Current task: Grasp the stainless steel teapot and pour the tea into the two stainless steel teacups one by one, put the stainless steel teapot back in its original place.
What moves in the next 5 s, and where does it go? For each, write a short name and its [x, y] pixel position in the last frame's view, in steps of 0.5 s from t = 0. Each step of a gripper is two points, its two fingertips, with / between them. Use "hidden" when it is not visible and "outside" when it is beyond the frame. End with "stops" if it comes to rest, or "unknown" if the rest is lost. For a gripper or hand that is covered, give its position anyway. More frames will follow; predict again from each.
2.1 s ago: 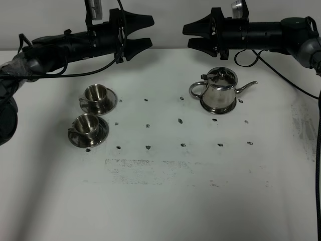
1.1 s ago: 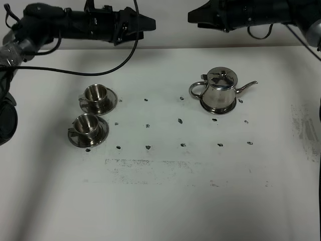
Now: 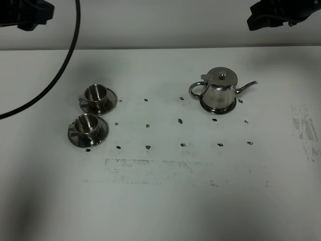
right gripper: [251, 11]/[262, 14] [226, 34]/[239, 26] [196, 41]/[209, 33] [191, 51]/[204, 43] [185, 60]/[198, 52] [179, 64]/[192, 56] [166, 67]/[180, 60] [161, 67]/[175, 63] [170, 74]/[183, 72] [176, 84]/[189, 85] [181, 96]/[192, 99]

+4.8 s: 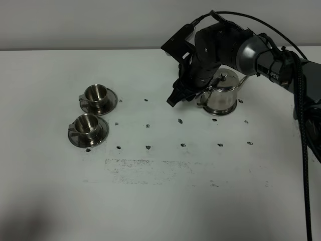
right gripper: [179, 92]/[191, 98] [184, 102]/[193, 100] [169, 94]/[183, 104] [178, 102]/[191, 108] [186, 110]/[199, 111] [199, 114]/[212, 115] [210, 117]/[223, 116] [216, 113]/[230, 111] [221, 96]/[235, 92] [221, 89]/[240, 84] [222, 95]/[242, 90]

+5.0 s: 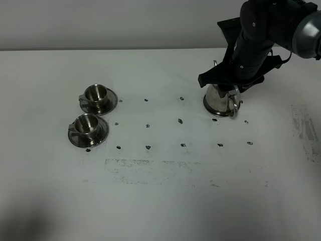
stainless steel teapot: [223, 91] [223, 91] [223, 91] [223, 91] [223, 91] [221, 89] [219, 89] [209, 70] [175, 59] [151, 58] [136, 65]
right gripper: [222, 95]/[242, 90] [222, 97]/[243, 92] [225, 102]/[244, 96] [226, 106]/[244, 99] [227, 108]/[242, 102] [230, 109]/[234, 105] [229, 107]/[234, 104] [221, 90]/[225, 87] [194, 78]/[198, 75] [174, 71]/[177, 68] [160, 74]/[161, 70]

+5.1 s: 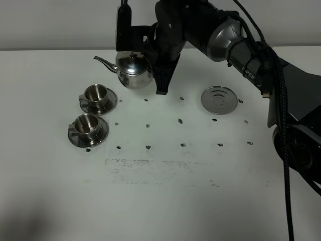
stainless steel teapot: [134, 67] [129, 60] [128, 61] [129, 62] [129, 62] [128, 65] [126, 66] stops
right gripper: [157, 74]/[159, 70] [152, 64]/[152, 60] [151, 63]/[151, 59] [150, 62]/[150, 58] [150, 61]/[149, 57] [148, 62]/[146, 58] [144, 62]/[143, 58] [143, 59]/[141, 56] [142, 60]/[140, 56] stops

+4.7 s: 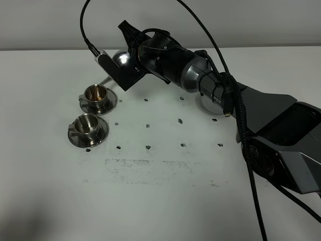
stainless steel teapot: [126, 66] [125, 65] [125, 64] [124, 63] [123, 61] [121, 60] [120, 59] [119, 59] [119, 60] [121, 62] [127, 67]
right gripper: [141, 59]/[139, 56] [140, 58]/[138, 54] [139, 57]/[137, 54] [138, 56]/[136, 53] [136, 54]/[134, 51] [135, 52]/[132, 49] [134, 52]/[131, 49] [133, 52]/[131, 49] [134, 52]/[131, 49] [136, 55]/[134, 52] [144, 61]/[142, 57]

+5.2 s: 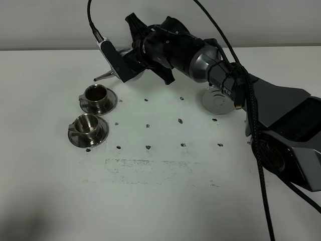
stainless steel teapot: [127, 64] [125, 61] [126, 66] [133, 81] [138, 81] [141, 91] [139, 95] [137, 97] [128, 108] [118, 115] [111, 110]
right gripper: [145, 60]/[144, 56] [147, 64]/[147, 60] [150, 74]/[151, 70] [156, 90]/[158, 86] [159, 97]/[162, 93] [159, 107]/[162, 104] [155, 112]/[159, 109] [153, 113]/[157, 110] [148, 121]/[150, 117] [140, 121]/[141, 117] [133, 109]/[132, 104]

